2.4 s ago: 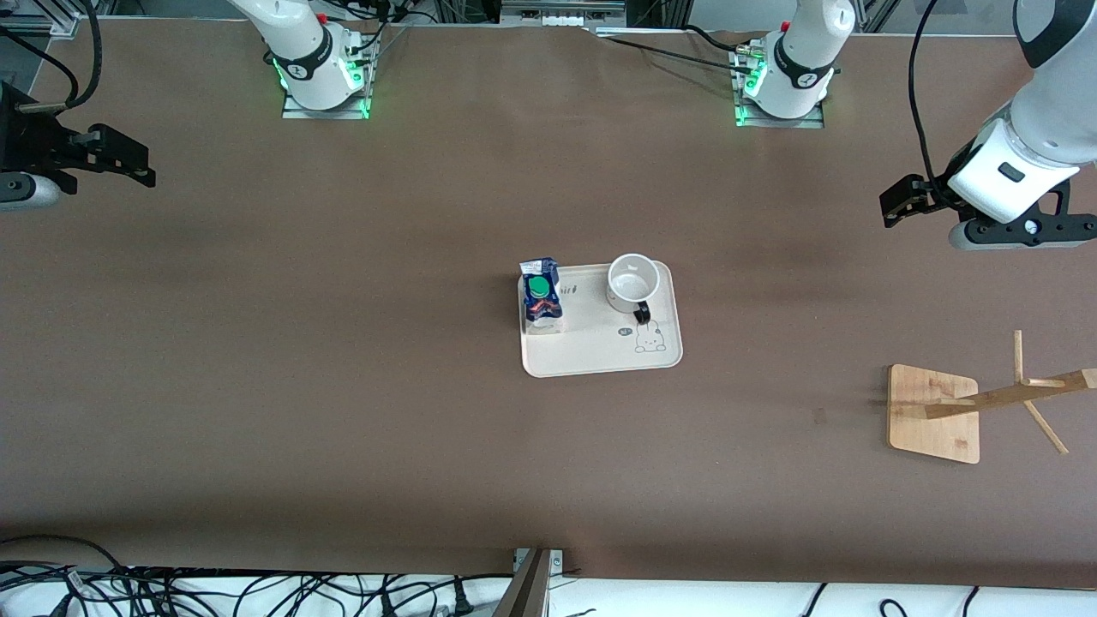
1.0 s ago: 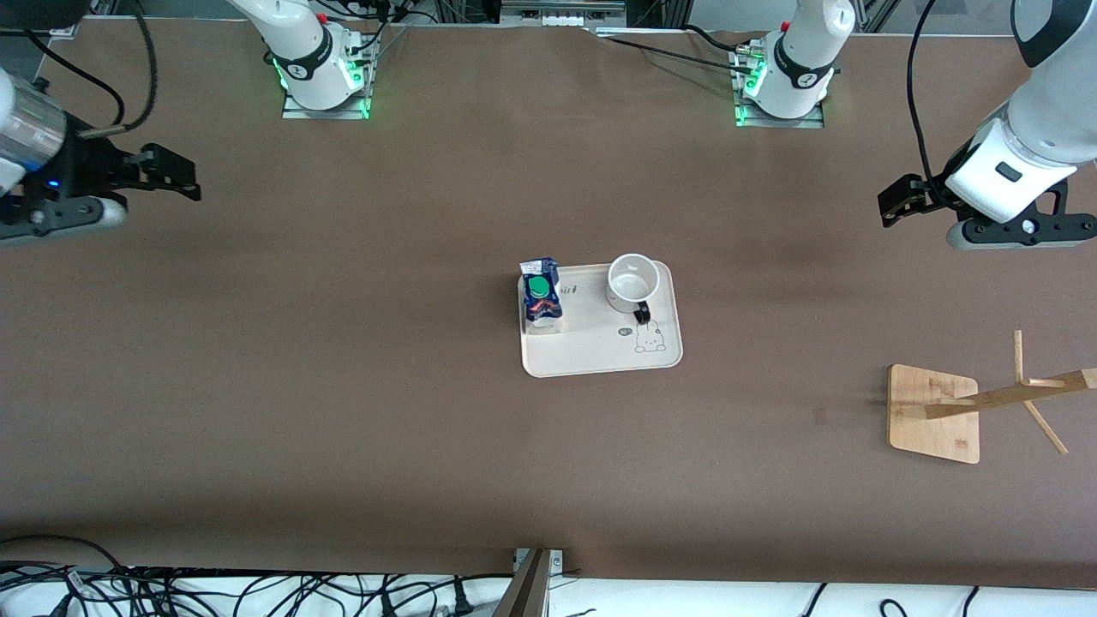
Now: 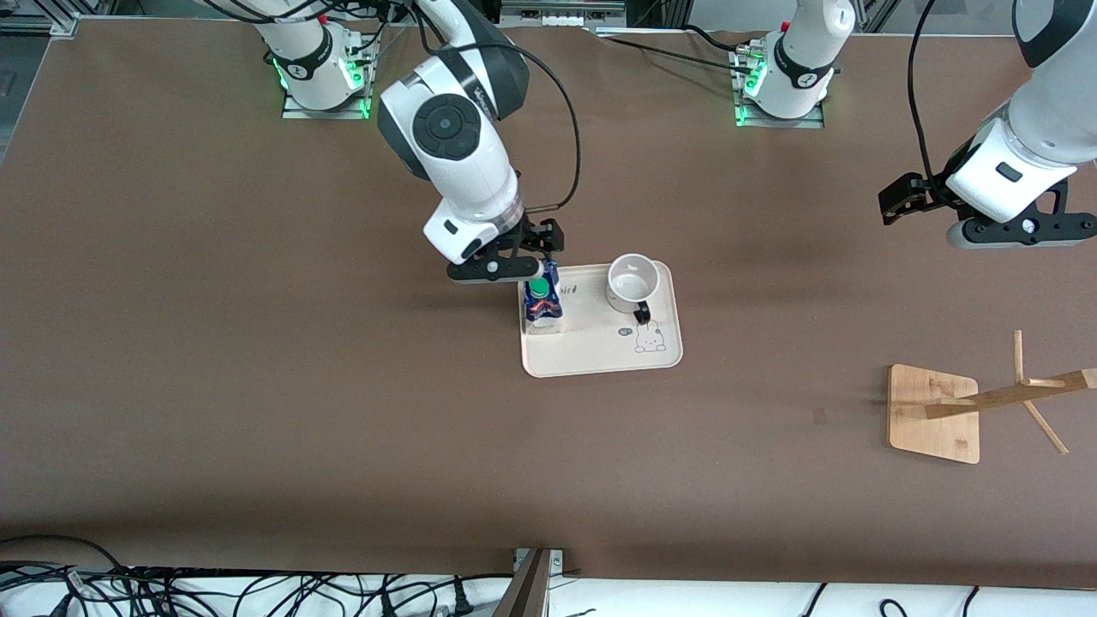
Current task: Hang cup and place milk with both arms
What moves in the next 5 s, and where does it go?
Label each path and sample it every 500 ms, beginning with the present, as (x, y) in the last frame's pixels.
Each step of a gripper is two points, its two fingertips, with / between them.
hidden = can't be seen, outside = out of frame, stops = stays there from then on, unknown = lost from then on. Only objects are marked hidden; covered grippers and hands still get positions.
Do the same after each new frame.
blue and white milk carton: (542, 295) (542, 295) (538, 296) (522, 303) (506, 309) (397, 314) (310, 306) (298, 301) stops
robot's left gripper: (888, 218)/(957, 215) (890, 218)/(959, 214) (888, 217)/(957, 214) (881, 217)/(950, 213) (881, 216)/(951, 212) (880, 216)/(949, 211) (859, 211)/(927, 203) (852, 210)/(920, 201) (729, 230)/(789, 227) (613, 283)/(659, 266) (588, 292)/(629, 277)
robot's right gripper: (492, 259)/(545, 256) (513, 270)/(564, 265) (520, 276)/(559, 272) (527, 278)/(553, 276) (498, 284)/(526, 282) (354, 318)/(382, 312) (273, 286)/(300, 283) (264, 282)/(290, 280) (266, 294)/(292, 292) (256, 295)/(298, 292) (228, 287)/(280, 280)

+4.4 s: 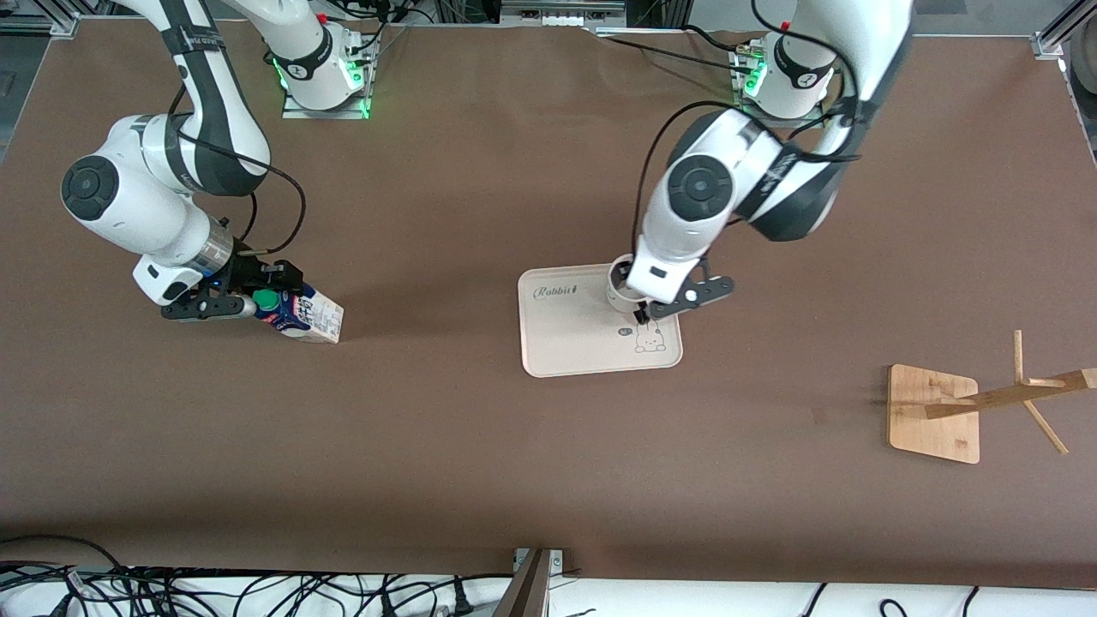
white smiley mug: (633, 284) (633, 284) hidden hidden hidden (927, 353) (961, 359) (989, 361) (1003, 361) (1005, 370) (1006, 378)
robot's left gripper: (628, 282)/(675, 265) (589, 293)/(632, 278) (593, 287)/(608, 281) (616, 291)/(619, 290) (738, 298)/(741, 297) (896, 336)/(901, 336) (946, 346)/(951, 346) (972, 345)/(977, 345) (1000, 340)/(1006, 340) (983, 334)/(1026, 340) (935, 279)/(1007, 294)
robot's right gripper: (260, 295)/(297, 292) (235, 291)/(285, 285) (170, 235)/(231, 224) (137, 226)/(204, 216) (117, 226)/(187, 217) (121, 226)/(190, 217) (114, 222)/(182, 214) stops

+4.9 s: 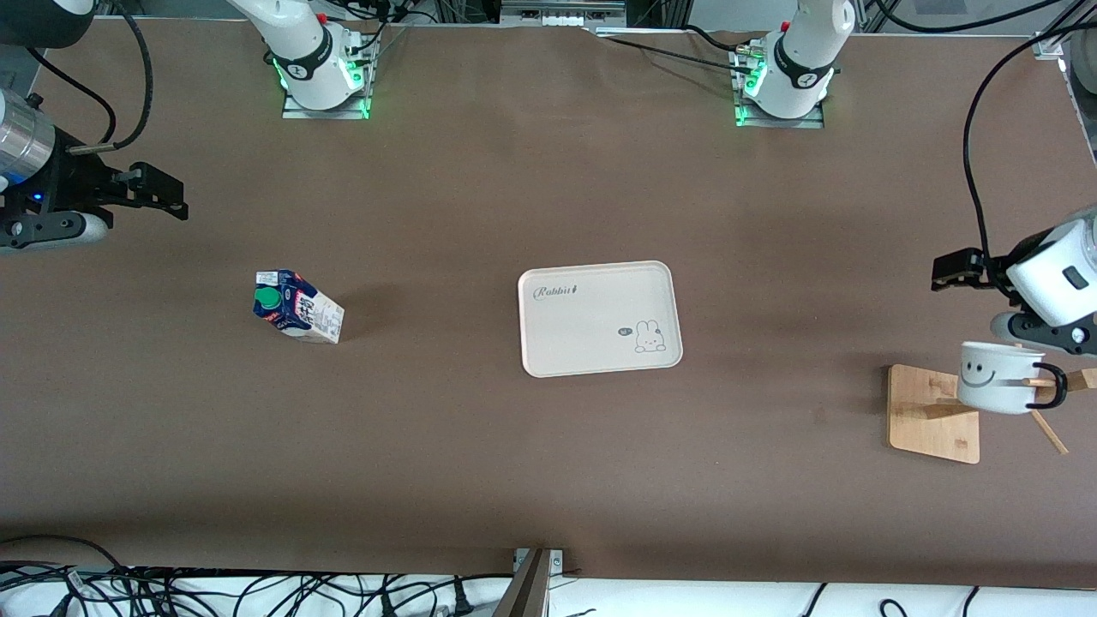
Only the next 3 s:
robot's left gripper: (937, 284)/(1009, 298) (922, 274)/(996, 284) (946, 260)/(1021, 265) (927, 246)/(998, 249) (916, 242)/(984, 244) stops

